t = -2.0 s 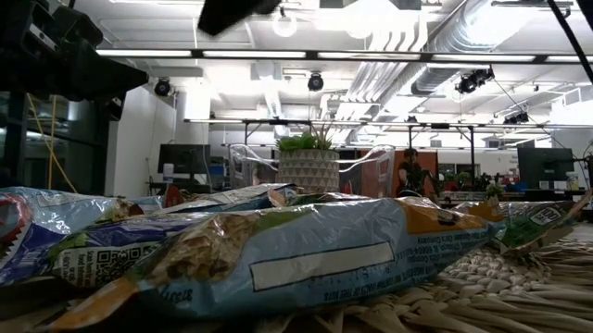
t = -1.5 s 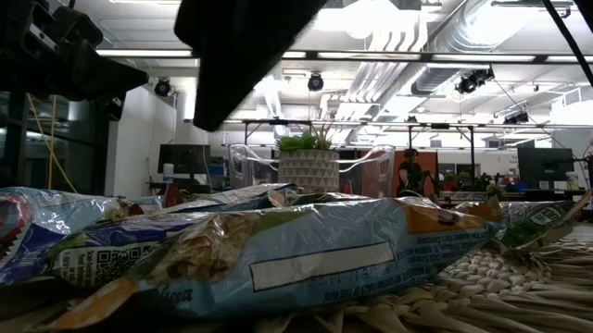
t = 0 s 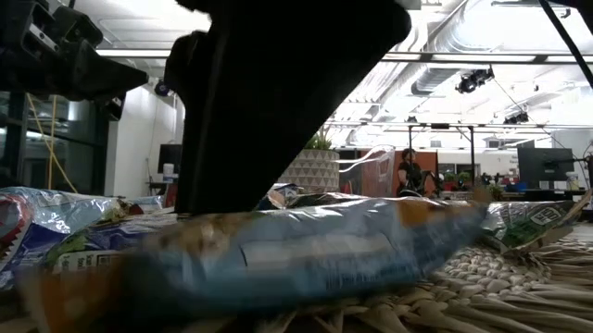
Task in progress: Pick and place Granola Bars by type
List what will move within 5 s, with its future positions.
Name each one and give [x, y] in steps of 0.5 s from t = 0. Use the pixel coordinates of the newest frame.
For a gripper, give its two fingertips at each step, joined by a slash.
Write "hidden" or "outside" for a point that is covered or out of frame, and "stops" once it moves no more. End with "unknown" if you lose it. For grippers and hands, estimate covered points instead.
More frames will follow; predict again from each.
purple and blue granola bar: [144, 254] [142, 255] [141, 256] [139, 257] [146, 257] [154, 254] [142, 237] [99, 201] [57, 165] [59, 168] [61, 171]
light blue and orange granola bar: [267, 261] [284, 263] [302, 266] [320, 268] [321, 269] [342, 271] [370, 273] stops
right gripper: [202, 254]/[211, 231] [193, 261]/[206, 237] [185, 267]/[200, 244] [176, 273]/[195, 250] [176, 273]/[192, 253] [183, 275]/[196, 256] [195, 279]/[204, 259] outside outside outside outside

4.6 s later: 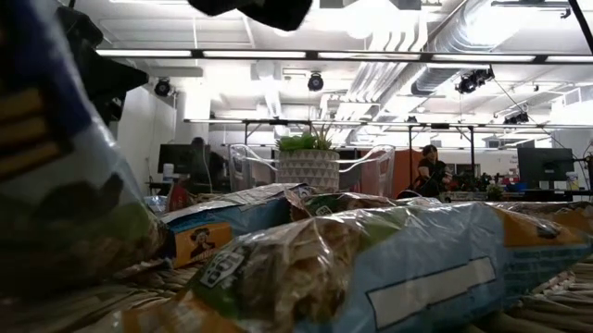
purple and blue granola bar: [61, 171] [61, 171] [61, 171] [61, 171] [61, 171] [61, 171] [61, 171] [61, 171] [61, 171] [61, 171] [47, 184]
light blue and orange granola bar: [369, 273] [369, 273] [369, 273] [369, 273] [369, 273] [369, 273] [369, 273] [369, 273] [369, 273] [369, 273] [347, 276]
right gripper: outside outside outside outside outside outside outside [199, 124]/[208, 117] [246, 181]/[245, 173] [219, 189]/[213, 182] [147, 239]/[154, 229]

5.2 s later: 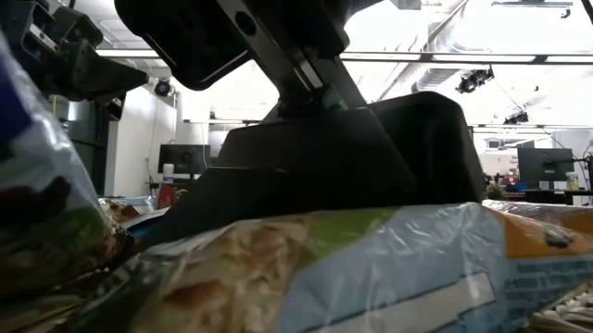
purple and blue granola bar: [42, 190] [42, 143] hidden [102, 4] hidden hidden hidden [312, 60] [314, 120] [315, 157] [308, 173]
light blue and orange granola bar: [338, 277] [324, 279] [241, 120] [324, 273] stops
green granola bar: [514, 224] [514, 224] [524, 191] [517, 220] stops
red and light blue granola bar: [56, 228] [56, 228] [48, 202] [51, 225] stops
right gripper: [119, 259]/[130, 248] [65, 273]/[83, 257] [102, 65]/[116, 60] outside outside outside outside [300, 69]/[306, 63] [306, 126]/[310, 120] [307, 165]/[311, 159] [307, 169]/[313, 162]

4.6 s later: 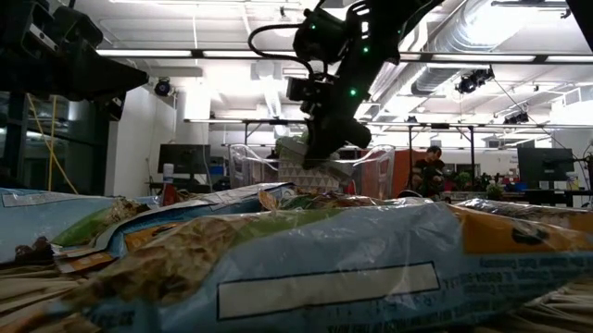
purple and blue granola bar: [315, 160] [306, 176] [307, 183] [309, 191] [310, 197] [310, 197] [310, 197] [310, 197] [310, 197] hidden hidden
right gripper: [307, 168]/[311, 163] [307, 169]/[313, 162] [308, 119]/[312, 107] [310, 70]/[310, 53] [322, 38]/[318, 18] [375, 80]/[365, 62] [429, 121]/[412, 106] [473, 156]/[447, 142] [481, 163]/[433, 148] [487, 178]/[427, 166] [491, 199]/[426, 190]

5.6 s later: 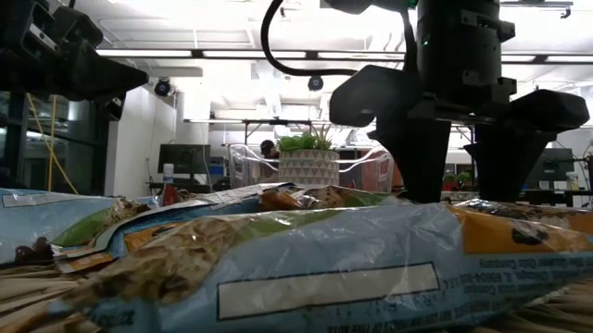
green granola bar: [517, 220] [518, 219] [519, 218] [521, 216] [511, 190] [474, 70] hidden hidden hidden hidden hidden
right gripper: [497, 224]/[424, 220] [487, 226]/[433, 222] [478, 228]/[442, 224] [468, 229]/[450, 227] [451, 199]/[443, 192] [415, 101]/[408, 92] outside outside outside outside outside

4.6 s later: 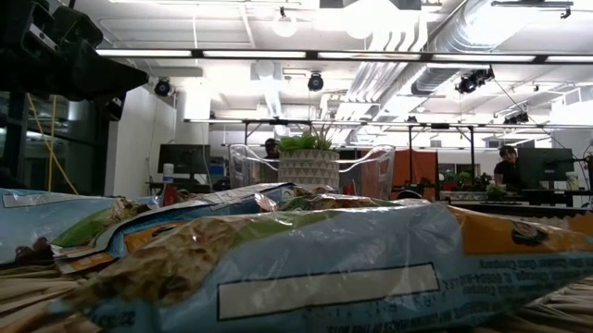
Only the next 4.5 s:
right gripper: outside outside outside outside outside outside [447, 170]/[374, 172] [465, 222]/[389, 213] [448, 222]/[386, 215] [457, 227]/[397, 220]

